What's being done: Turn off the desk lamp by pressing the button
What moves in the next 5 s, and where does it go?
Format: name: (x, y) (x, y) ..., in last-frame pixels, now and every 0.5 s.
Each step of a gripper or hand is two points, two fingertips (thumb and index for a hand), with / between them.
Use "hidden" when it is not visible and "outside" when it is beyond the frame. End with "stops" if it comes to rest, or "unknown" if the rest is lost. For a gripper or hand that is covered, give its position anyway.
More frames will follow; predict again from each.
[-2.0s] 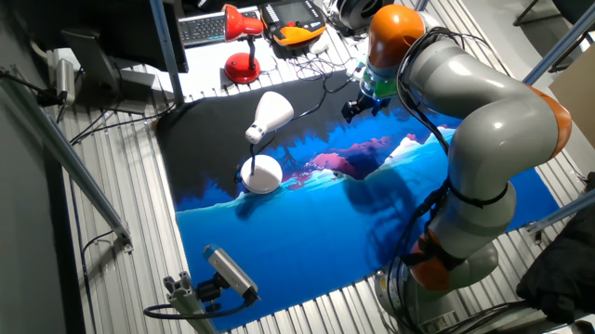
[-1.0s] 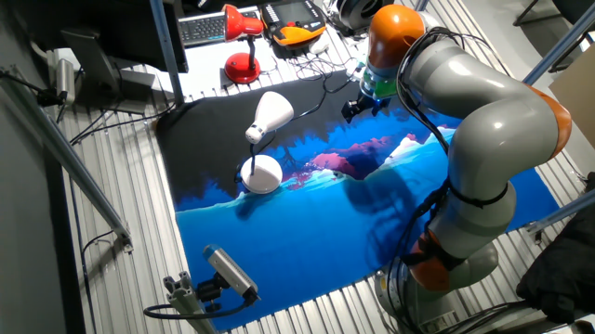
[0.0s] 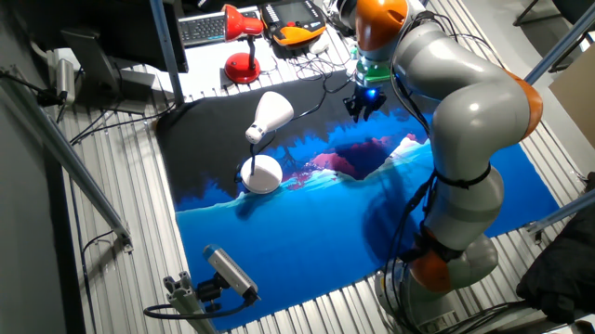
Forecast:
gripper: (354, 120)/(364, 119) (359, 120)/(359, 120) (359, 120)/(359, 120) (359, 120)/(359, 120) (358, 120)/(358, 120) (357, 120)/(357, 120) (352, 121)/(352, 121) (337, 128)/(337, 128) (323, 136)/(323, 136) (308, 140)/(308, 140) (298, 141)/(298, 141)

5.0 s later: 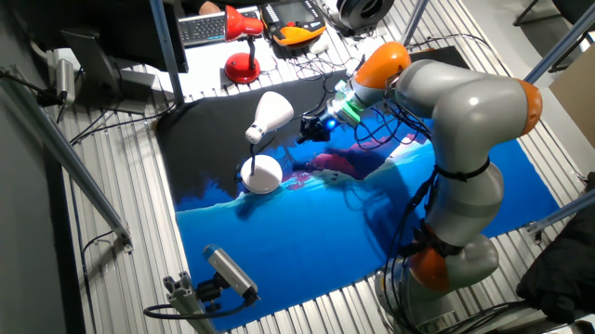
gripper: (298, 141)/(298, 141) (299, 139)/(299, 139) (299, 140)/(299, 140) (297, 141)/(297, 141) (288, 153)/(288, 153) (286, 156)/(286, 156) (286, 156)/(286, 156) (286, 156)/(286, 156) (286, 156)/(286, 156) (283, 158)/(283, 158) (274, 162)/(274, 162)

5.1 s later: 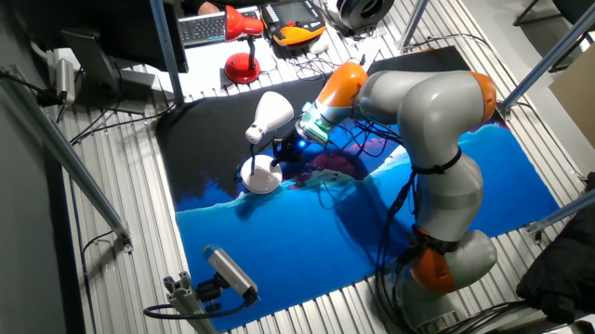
human hand: (215, 11)/(202, 14) (215, 11)/(202, 14) (215, 11)/(202, 14) (215, 11)/(202, 14) (215, 11)/(202, 14) (215, 11)/(202, 14) (215, 11)/(202, 14) (215, 11)/(202, 14) (215, 11)/(202, 14) (217, 11)/(204, 14) (225, 9)/(214, 13)
gripper: (273, 163)/(273, 163) (274, 165)/(274, 165) (272, 167)/(272, 167) (273, 168)/(273, 168) (273, 168)/(273, 168) (273, 168)/(273, 168) (276, 167)/(276, 167) (285, 160)/(285, 160) (299, 151)/(299, 151) (310, 149)/(310, 149) (312, 150)/(312, 150)

